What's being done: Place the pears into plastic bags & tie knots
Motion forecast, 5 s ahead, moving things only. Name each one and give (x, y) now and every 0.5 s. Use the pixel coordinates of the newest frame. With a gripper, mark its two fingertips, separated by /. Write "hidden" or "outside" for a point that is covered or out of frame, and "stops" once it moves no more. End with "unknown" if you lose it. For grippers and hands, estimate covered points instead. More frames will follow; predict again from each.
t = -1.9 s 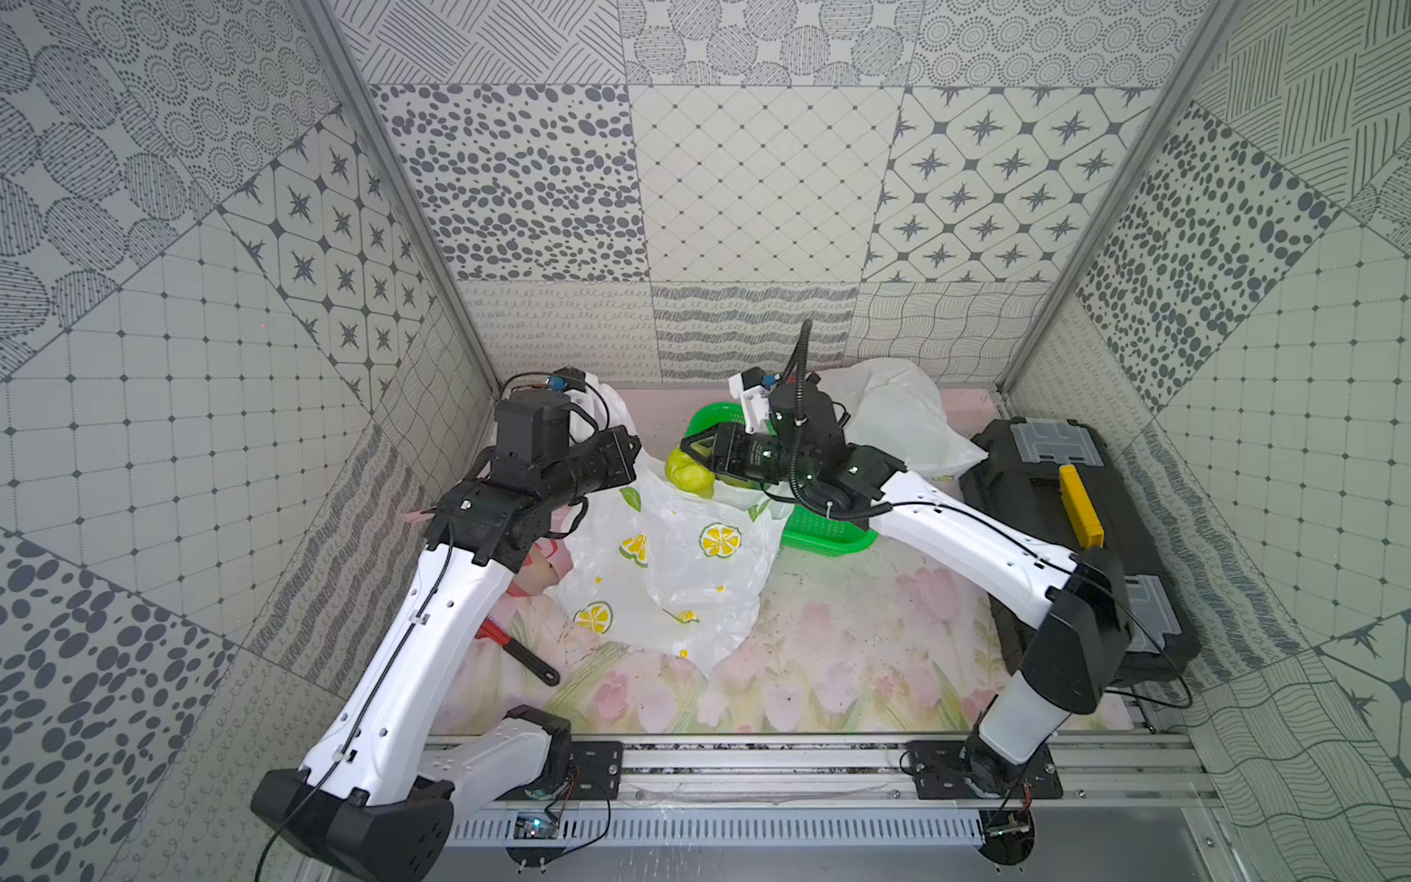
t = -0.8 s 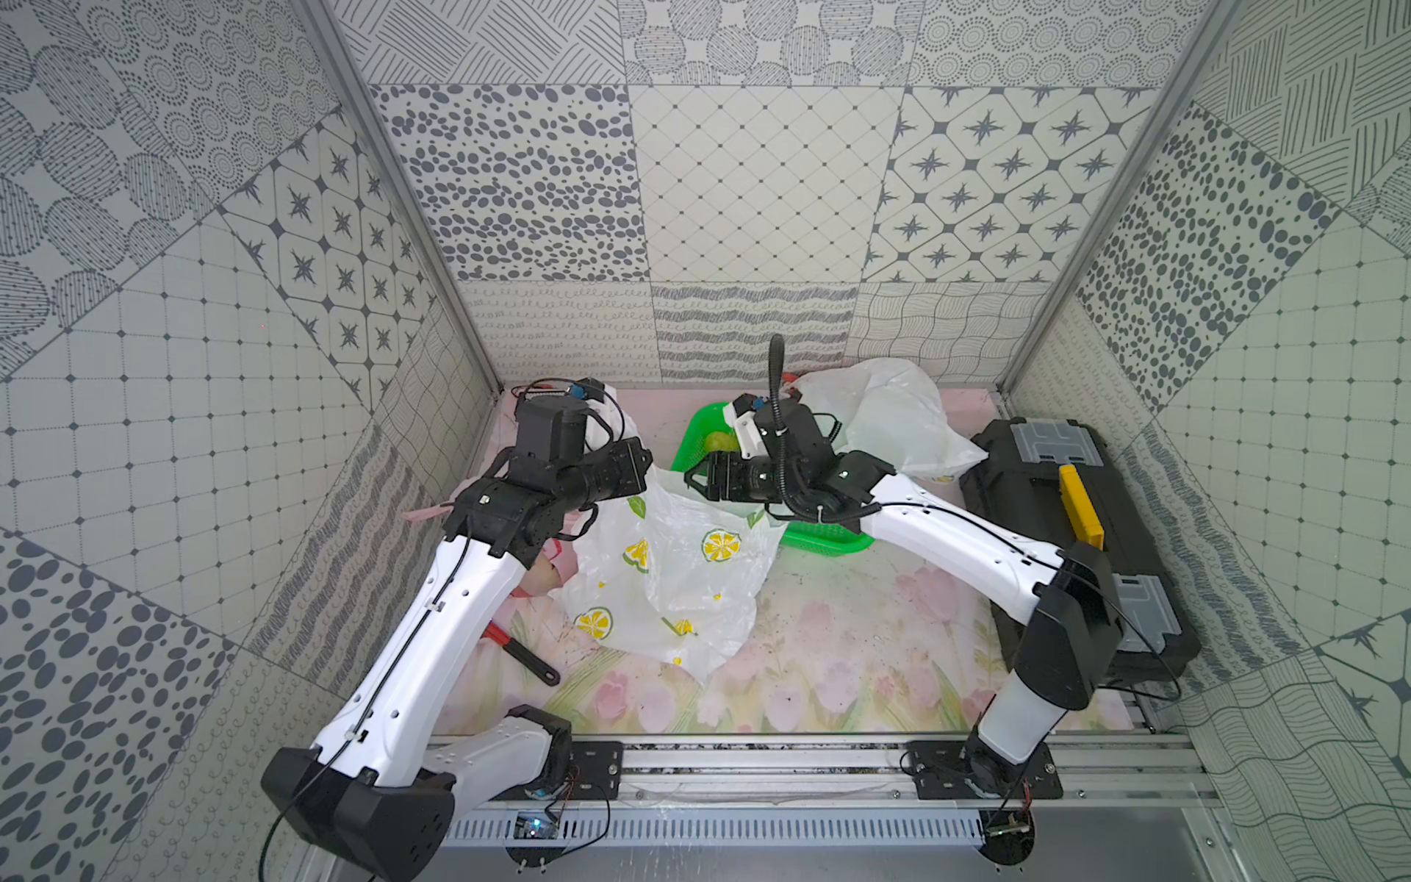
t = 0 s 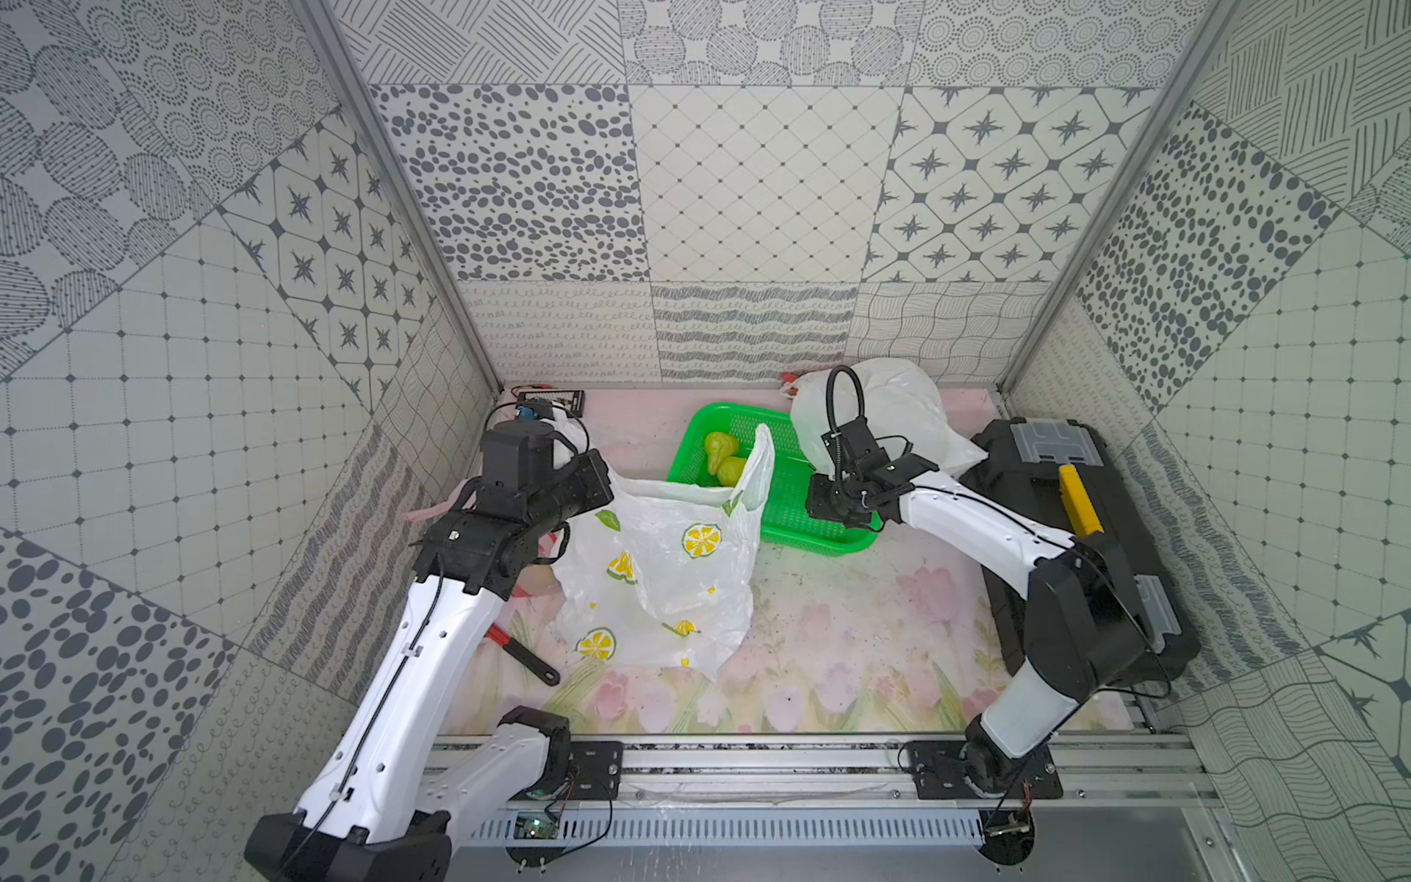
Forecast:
white plastic bag with lemon print: (659, 564) (659, 564) (659, 564) (661, 564) (667, 564) (664, 565) (668, 566) (671, 567) (672, 567) (687, 557) (749, 527)
pale cream pear: hidden (838, 481) (836, 481) (814, 471) (749, 439) (687, 504) (693, 510) (693, 518) (690, 523) (681, 520) hidden
robot's left gripper: (604, 467)/(605, 467) (606, 466)/(606, 466) (608, 464)/(608, 464) (613, 462)/(613, 462) (643, 451)/(644, 451) (669, 451)/(669, 451) (681, 454)/(682, 454) (680, 457)/(680, 457) (679, 459)/(679, 459) (649, 460)/(650, 460) (651, 472)/(652, 472)
robot's right gripper: (808, 503)/(826, 506) (809, 465)/(850, 459) (812, 485)/(849, 471) (793, 474)/(822, 470) (706, 453)/(731, 448) (663, 523)/(684, 523) (668, 516)/(708, 515) (756, 476)/(773, 478) (753, 476)/(772, 484) (736, 445)/(737, 445) (810, 421)/(810, 421)

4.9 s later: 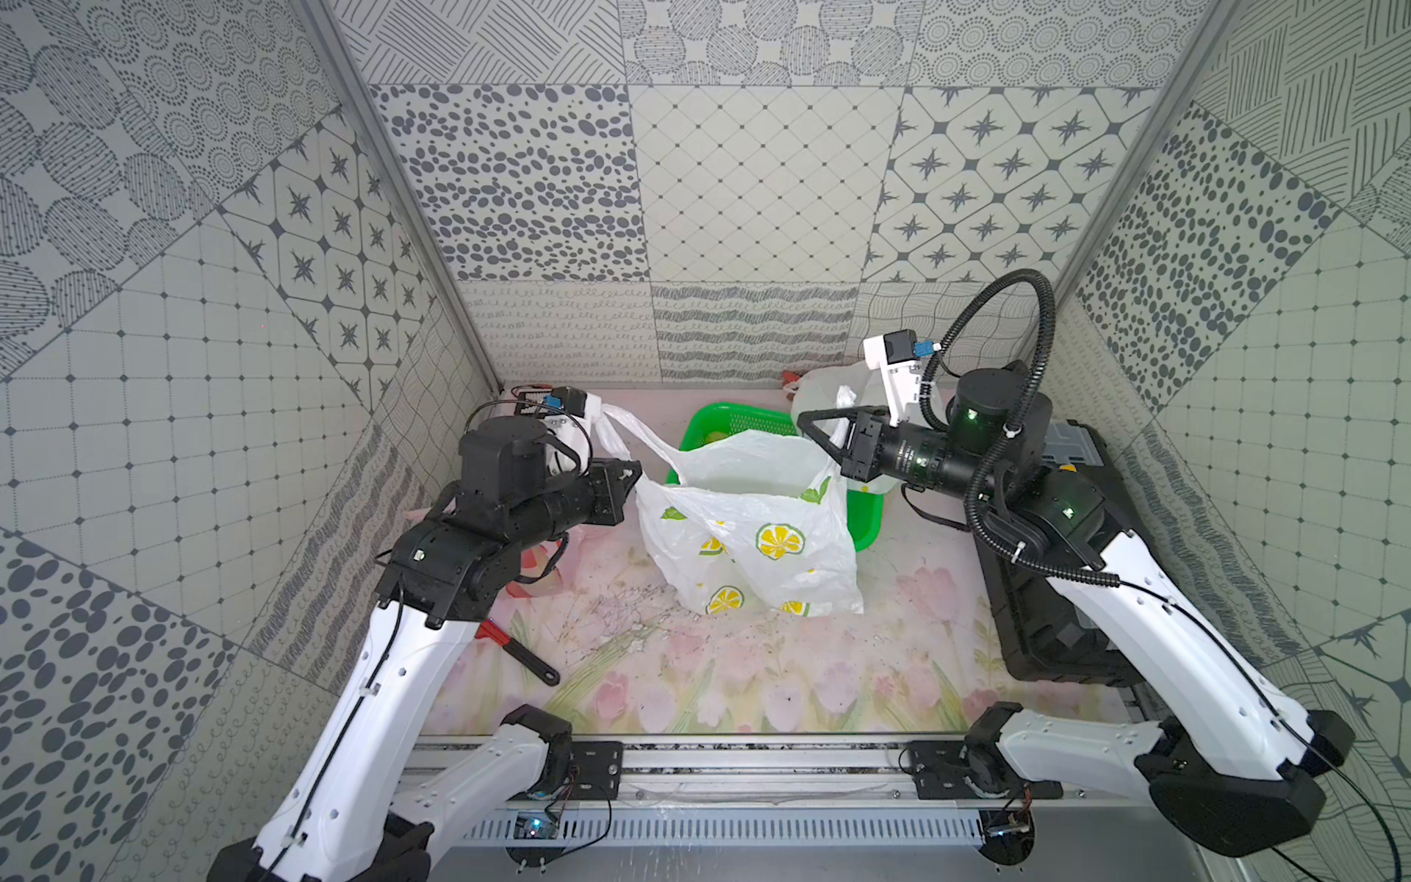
white plastic bag with lemon print: (747, 525) (754, 536) stops
robot's left gripper: (639, 468)/(640, 468) (687, 467)/(687, 467) (707, 471)/(709, 471) (719, 476)/(719, 476) (722, 475)/(727, 479) (688, 466)/(716, 487) (691, 443)/(726, 473) (721, 446)/(725, 450) (721, 441)/(721, 441) (729, 449)/(732, 451) (719, 451)/(732, 462)
robot's right gripper: (799, 419)/(799, 419) (826, 410)/(859, 413) (682, 448)/(720, 433) (678, 439)/(707, 433) (683, 425)/(690, 424) (683, 417)/(685, 417) (671, 436)/(672, 435) (676, 430)/(679, 431) (774, 411)/(788, 413) (688, 423)/(722, 417) (696, 417)/(698, 416)

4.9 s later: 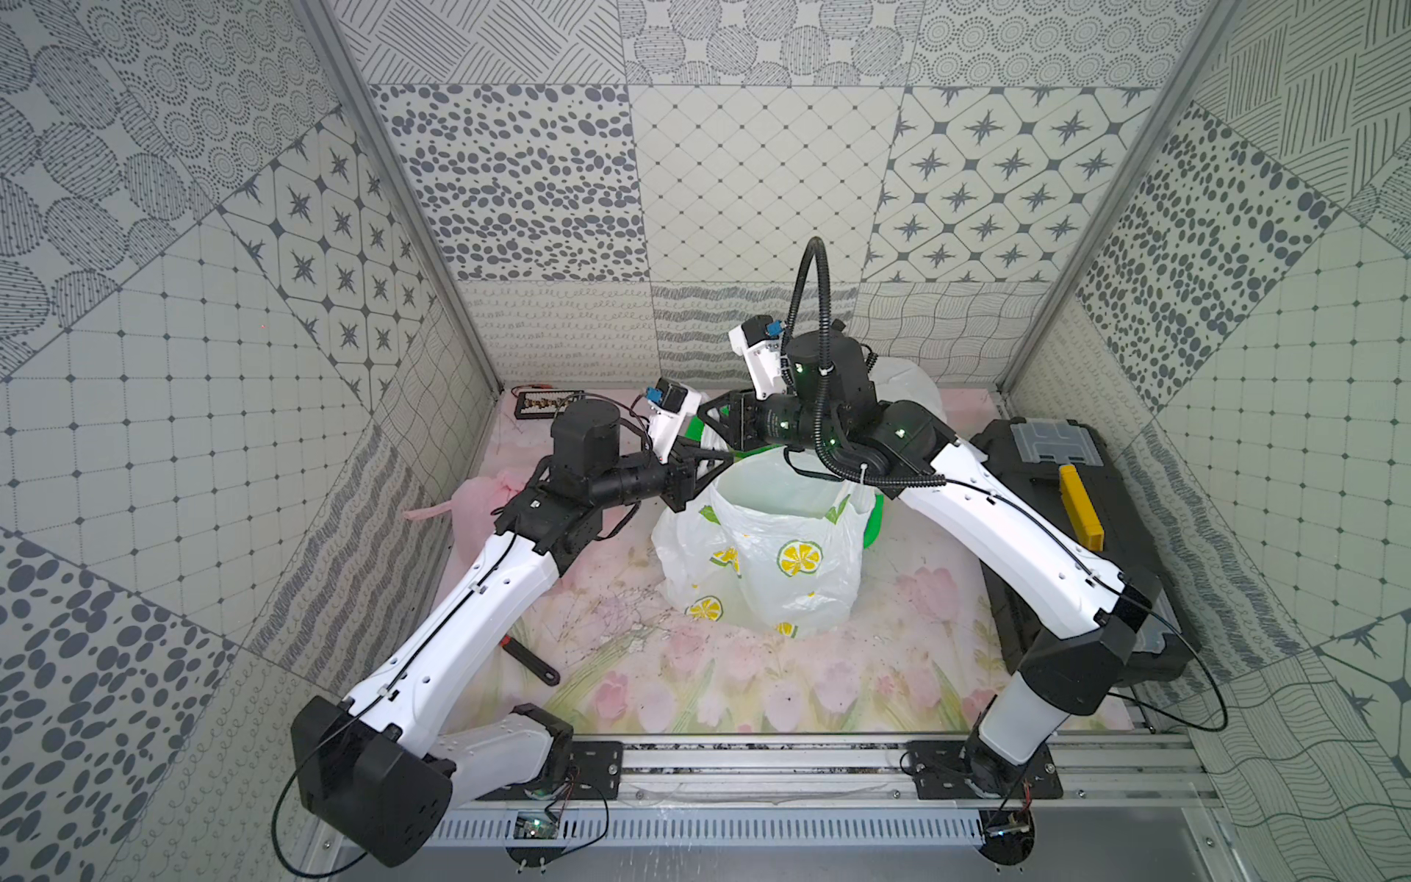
white plastic bag with lemon print: (761, 542) (763, 540) (765, 538) (764, 533) (759, 531) (754, 533) (750, 539) (744, 556) (747, 567) stops
robot's left gripper: (724, 452)/(732, 458) (681, 444)/(706, 467) (701, 435)/(718, 456) (725, 443)/(725, 443) (709, 435)/(710, 436) (706, 440)/(706, 441) (703, 443)/(703, 443) (739, 474)/(741, 476) (752, 504)/(760, 511) (739, 502)/(750, 512) (732, 488)/(743, 498)
robot's right gripper: (697, 412)/(706, 411) (681, 421)/(681, 421) (684, 429)/(684, 429) (713, 411)/(720, 413) (852, 439)/(878, 445) (832, 441)/(871, 448) (830, 447)/(831, 447) (783, 488)/(784, 488) (763, 496)/(763, 496) (749, 500)/(749, 499) (743, 509)/(743, 509)

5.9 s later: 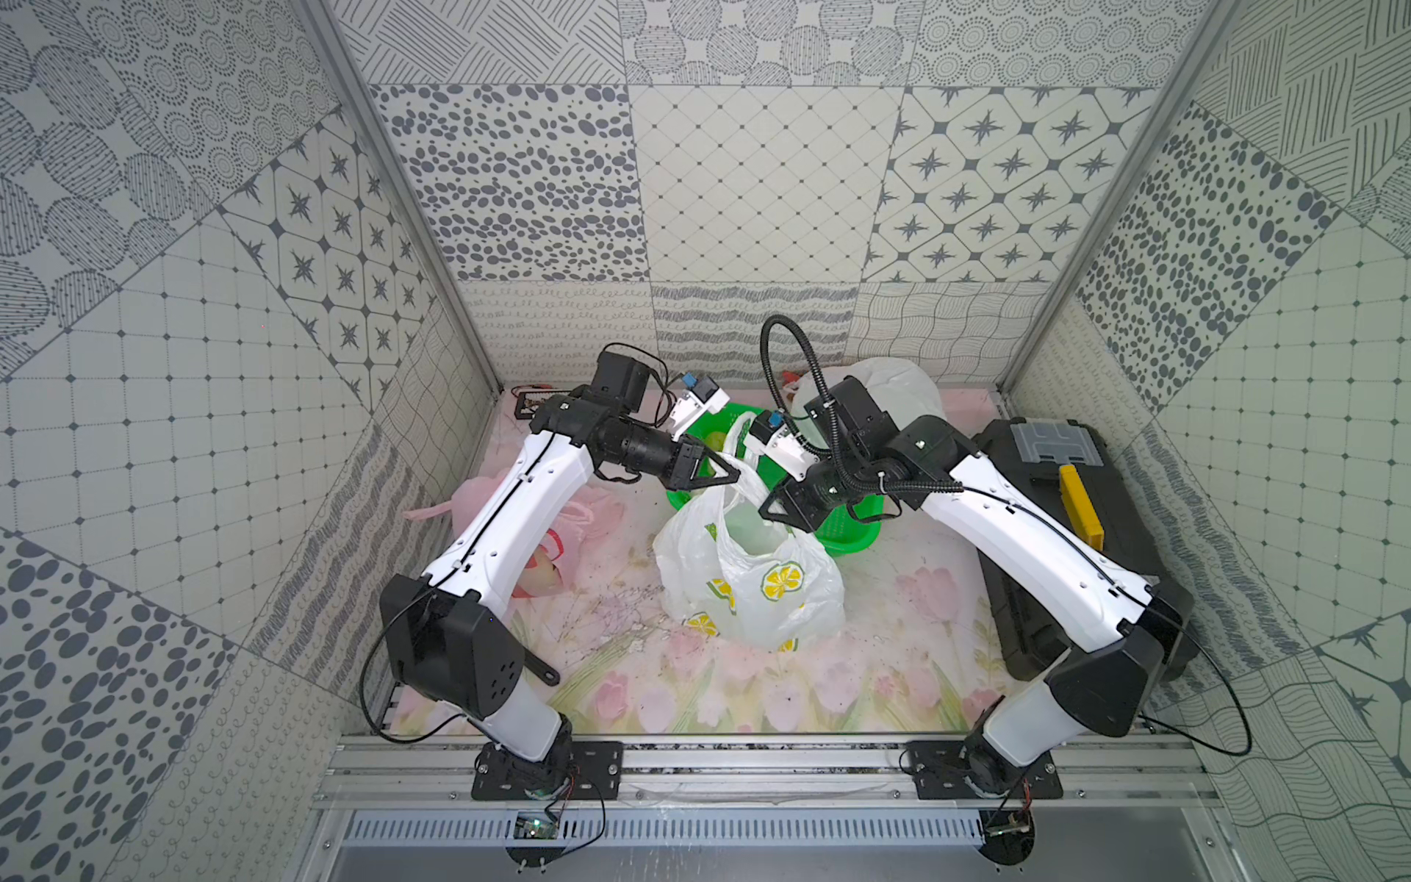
robot's right gripper: (760, 516)/(767, 508) (753, 501)/(776, 486) (745, 480)/(773, 474) (726, 428)/(756, 439) (730, 432)/(731, 432) (734, 441)/(734, 441) (742, 443)/(742, 443) (758, 428)/(772, 436) (765, 422)/(765, 422) (761, 465)/(762, 465) (739, 514)/(740, 514)

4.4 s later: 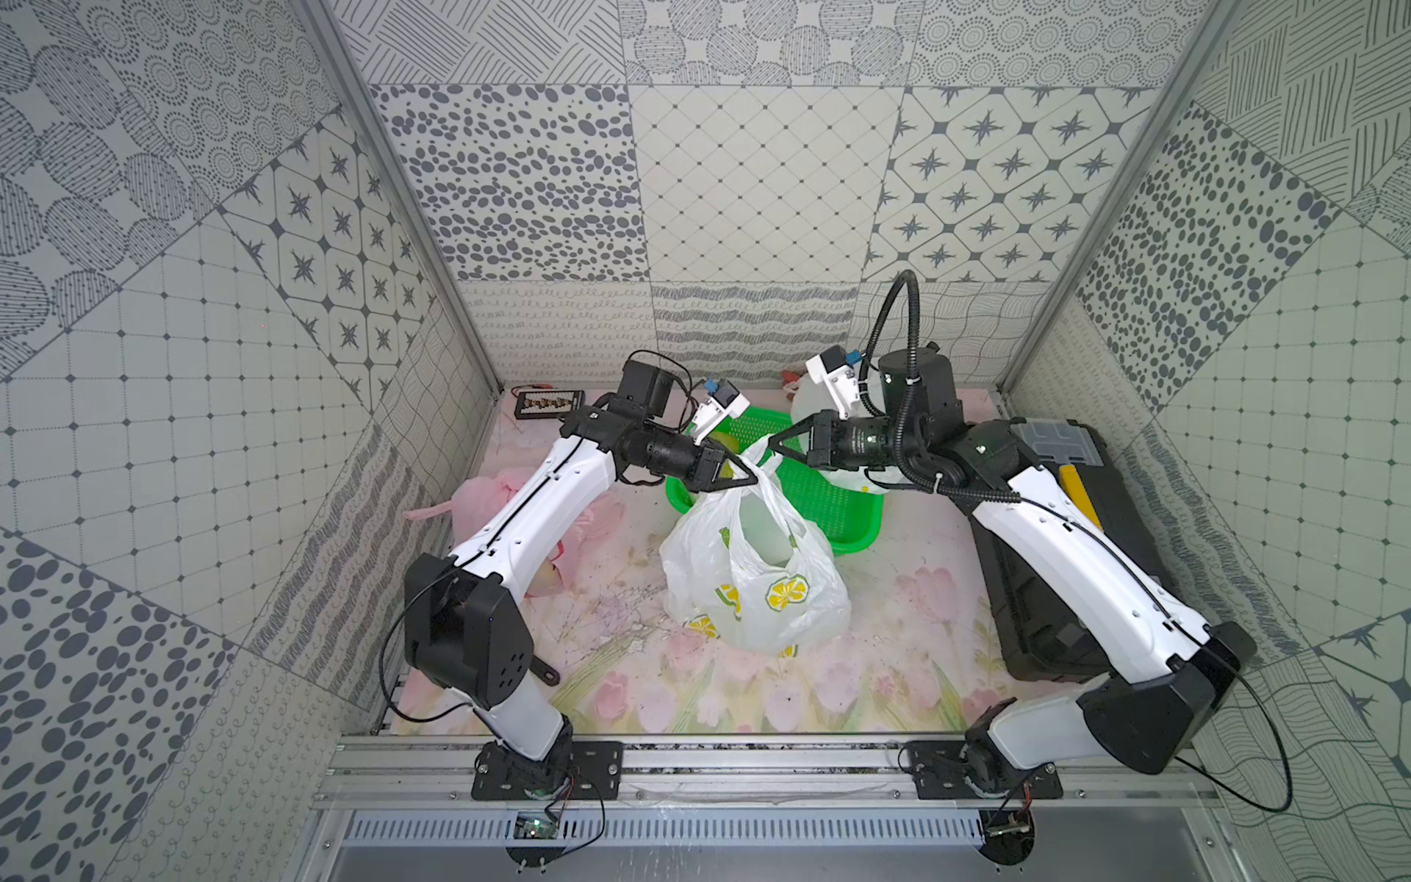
white plastic bag with lemon print: (756, 564) (755, 566) (753, 566) (752, 566) (753, 566) (755, 565) (755, 567) (751, 564) (742, 559) (733, 555) (724, 554)
robot's left gripper: (757, 479)/(757, 479) (755, 480)/(755, 480) (745, 484)/(750, 488) (735, 487)/(745, 495) (744, 485)/(745, 486) (745, 484)/(745, 485) (749, 486)/(749, 486) (744, 500)/(749, 506) (715, 483)/(722, 495) (716, 471)/(726, 474) (734, 505)/(742, 508)
robot's right gripper: (768, 445)/(768, 445) (737, 516)/(737, 516) (751, 503)/(751, 503) (749, 510)/(749, 510) (740, 522)/(747, 516) (765, 500)/(787, 481) (759, 513)/(771, 504) (761, 500)/(761, 500) (729, 477)/(730, 477) (727, 462)/(727, 462) (715, 460)/(716, 460)

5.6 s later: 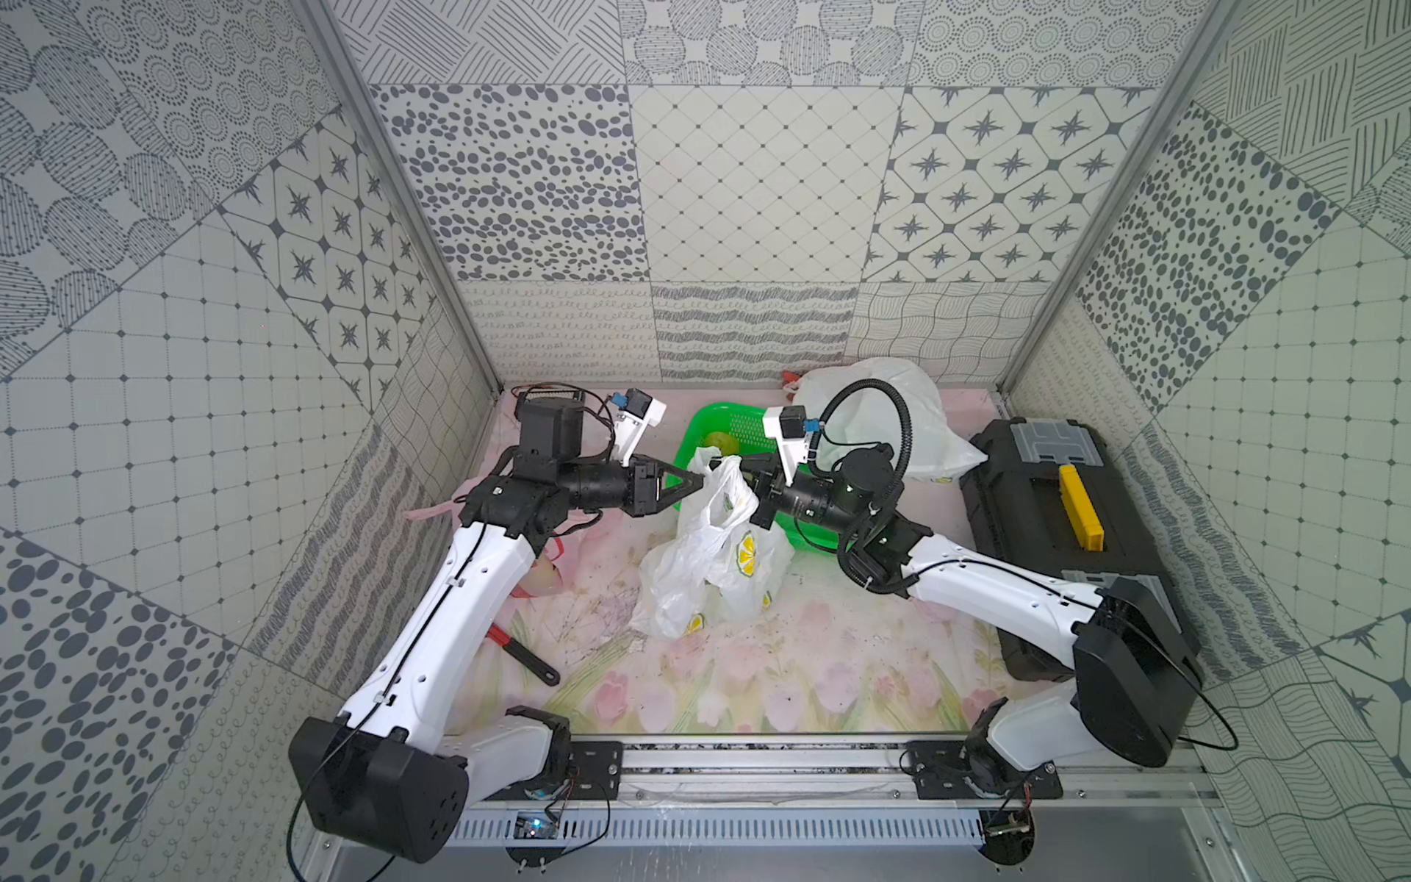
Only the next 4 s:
robot's right gripper: (711, 463)/(711, 463) (706, 469)/(707, 468) (706, 468)/(706, 467) (709, 464)/(710, 464) (735, 478)/(749, 467) (740, 513)/(747, 512) (705, 516)/(720, 515) (725, 477)/(757, 480) (710, 493)/(734, 496)

